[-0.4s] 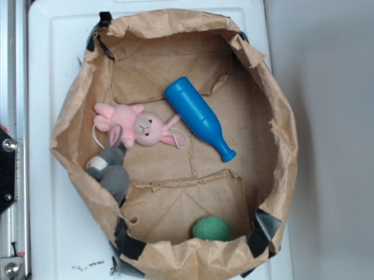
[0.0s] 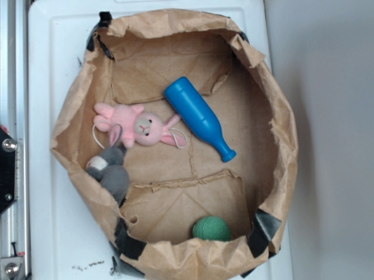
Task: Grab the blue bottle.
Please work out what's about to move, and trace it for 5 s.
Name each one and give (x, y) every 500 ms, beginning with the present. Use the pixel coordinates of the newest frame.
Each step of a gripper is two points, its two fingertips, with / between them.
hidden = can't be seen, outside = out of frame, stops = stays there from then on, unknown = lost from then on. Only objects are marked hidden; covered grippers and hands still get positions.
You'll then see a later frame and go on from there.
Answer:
green ball: (212, 232) (212, 232) (212, 232) (212, 232) (212, 232) (212, 232) (212, 232) (212, 232) (211, 229) (210, 225) (208, 222)
black robot gripper: outside outside (126, 137)/(169, 120) (137, 132)/(180, 113) (155, 123)/(197, 102) (170, 118)/(210, 95) (172, 124)/(210, 101) (175, 130)/(210, 107) (182, 131)/(213, 110) (190, 130)/(217, 113) (187, 131)/(210, 114)

